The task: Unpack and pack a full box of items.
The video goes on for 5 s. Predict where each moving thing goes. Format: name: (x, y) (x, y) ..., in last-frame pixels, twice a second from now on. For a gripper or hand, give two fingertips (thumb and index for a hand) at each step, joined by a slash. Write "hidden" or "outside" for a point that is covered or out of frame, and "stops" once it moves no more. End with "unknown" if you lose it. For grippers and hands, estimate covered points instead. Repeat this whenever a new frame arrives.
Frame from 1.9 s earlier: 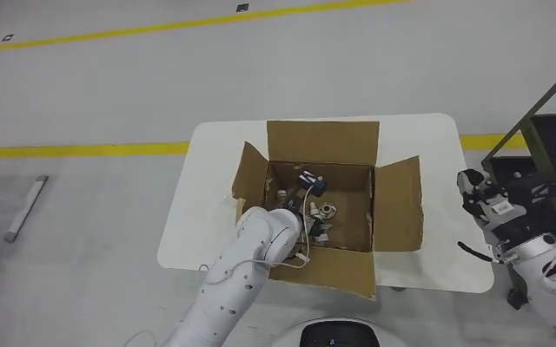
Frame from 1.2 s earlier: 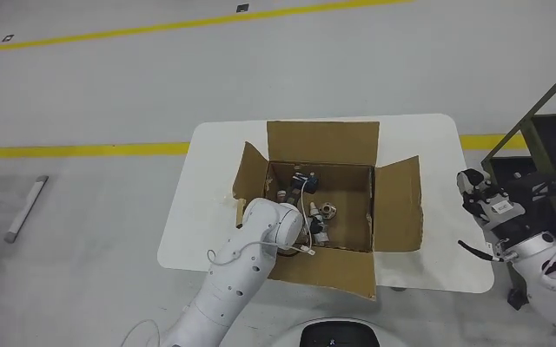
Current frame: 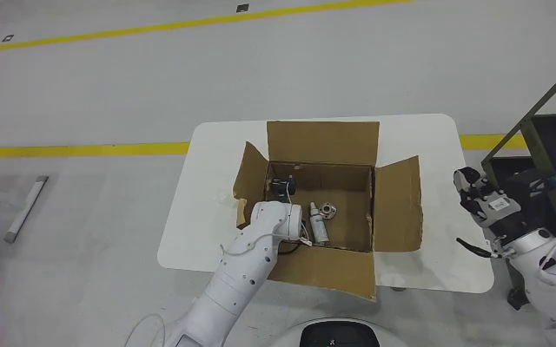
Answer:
open cardboard box: (321, 206) (321, 206) (325, 202) (329, 197) (333, 193) (336, 192) (336, 192) (338, 192) (343, 192) stops
clear plastic water bottle: hidden hidden hidden hidden (288, 179) (276, 164) (234, 164) (219, 181) (234, 206) stops
small white spray bottle: (318, 223) (318, 223) (323, 219) (328, 215) (333, 212) (331, 211) (331, 211) (333, 212) (338, 214) stops
round metal flange: (328, 211) (328, 211) (332, 206) (337, 202) (342, 197) (341, 199) (341, 199) (343, 199) (346, 200) stops
robot's left gripper: (270, 221)/(307, 225) (270, 224)/(306, 227) (276, 226)/(298, 227) (279, 216)/(301, 217) (276, 190)/(300, 190) (266, 170)/(292, 169) (214, 148)/(241, 142) (209, 190)/(235, 189) (222, 210)/(247, 212) stops
robot's right gripper: (451, 172)/(455, 170) (439, 172)/(452, 169) (396, 201)/(408, 196) (405, 194)/(405, 194) (429, 183)/(431, 182) (432, 183)/(459, 180) (413, 203)/(429, 204) (426, 199)/(426, 199) (435, 190)/(435, 190) stops

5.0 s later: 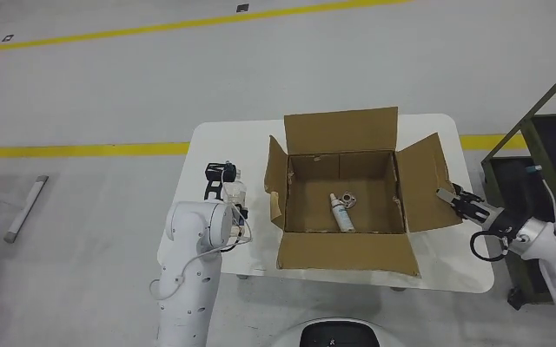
clear plastic water bottle: (234, 206) (248, 226) (250, 232) (243, 230) (249, 236) (256, 240) stops
robot's left gripper: (222, 210)/(247, 212) (234, 230)/(258, 235) (237, 235)/(259, 239) (226, 230)/(249, 233) (235, 240)/(257, 244) (232, 239)/(270, 246) (217, 228)/(264, 230) (204, 215)/(254, 211) stops
robot's right gripper: (435, 190)/(435, 190) (437, 192)/(437, 192) (460, 179)/(477, 178) (495, 169)/(519, 168) (479, 176)/(499, 172) (473, 179)/(492, 172) (441, 175)/(456, 159) (375, 211)/(404, 184) (363, 214)/(395, 182) (339, 215)/(376, 185) (338, 216)/(376, 187)

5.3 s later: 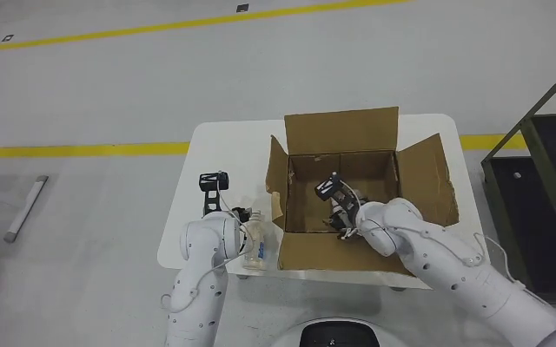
small white spray bottle: (341, 214) (341, 214) (341, 218) (341, 218) (350, 203) (361, 184) (374, 173) (379, 164) (394, 175) (415, 205) (435, 234)
robot's right gripper: (322, 224)/(358, 196) (319, 219)/(344, 201) (323, 223)/(344, 210) (319, 231)/(352, 208) (328, 223)/(336, 218) (334, 184)/(343, 181) (361, 167)/(371, 164) (361, 167)/(371, 164) (435, 108)/(448, 105) (497, 196)/(513, 195) (445, 234)/(457, 234)

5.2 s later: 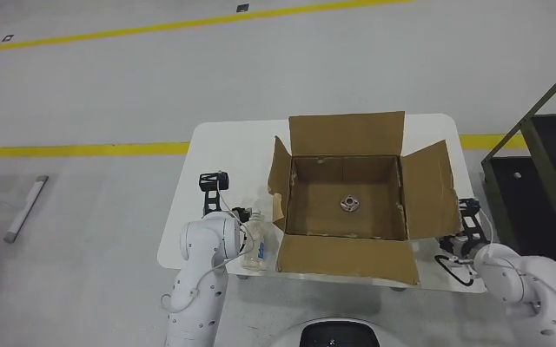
round metal flange: (349, 203) (349, 203) (349, 203) (349, 203) (349, 203) (349, 203) (349, 203) hidden hidden hidden (374, 163)
robot's right gripper: (435, 234)/(453, 233) (439, 213)/(477, 212) (465, 109)/(465, 108) (355, 190)/(356, 189) (356, 197)/(357, 197) (340, 202)/(350, 194) (337, 204)/(355, 191) (337, 205)/(356, 193) (342, 202)/(349, 197) (338, 190)/(343, 188) (356, 160)/(361, 160)

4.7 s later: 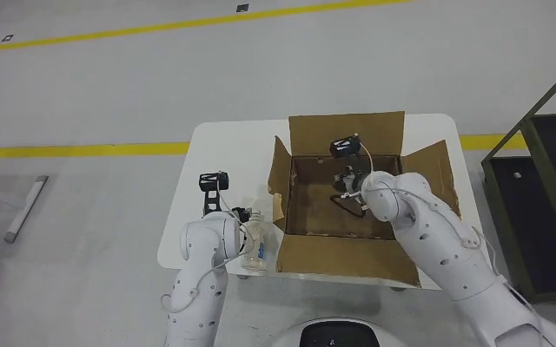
round metal flange: (341, 182) (395, 150) (472, 166) (479, 197) (467, 229) (463, 242) stops
robot's left gripper: (204, 215)/(254, 212) (204, 215)/(254, 212) (204, 215)/(254, 212) (204, 215)/(254, 212) (204, 215)/(254, 212) (204, 215)/(254, 212) (204, 215)/(254, 212) (207, 217)/(256, 214) (222, 234)/(269, 248) stops
robot's right gripper: (337, 178)/(342, 176) (380, 145)/(385, 144) (482, 147)/(490, 148) (482, 217)/(489, 218) (463, 234)/(470, 235) (445, 220)/(484, 226) (468, 158)/(491, 159) (481, 157)/(481, 157) (481, 157)/(481, 157) (481, 157)/(482, 157) (481, 138)/(481, 138)

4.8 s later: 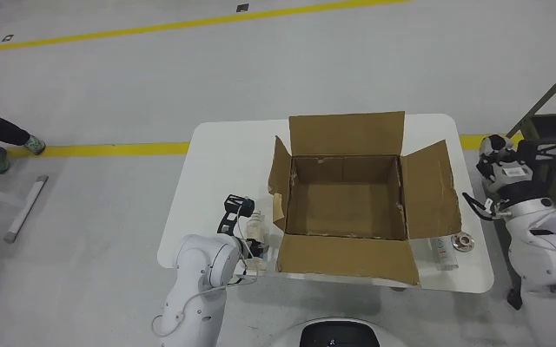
clear plastic water bottle: (255, 240) (255, 240) (255, 240) (255, 240) (256, 241) (242, 208) (224, 166) (235, 131) (255, 129) (290, 148) (334, 180)
robot's left gripper: (223, 235)/(270, 250) (223, 235)/(270, 250) (225, 238)/(271, 252) (228, 245)/(272, 254) (238, 251)/(269, 258) (236, 244)/(258, 248) (195, 204)/(221, 201) (237, 147)/(264, 147) (240, 147)/(267, 147) (287, 155)/(314, 157) (327, 208)/(351, 211)
robot's right gripper: (483, 137)/(483, 137) (481, 138)/(481, 138) (481, 138)/(481, 138) (481, 138)/(481, 138) (481, 138)/(481, 138) (481, 138)/(481, 138) (481, 138)/(481, 138) (482, 138)/(482, 138) (465, 154)/(478, 162) (438, 165)/(456, 178) (441, 173)/(441, 174)

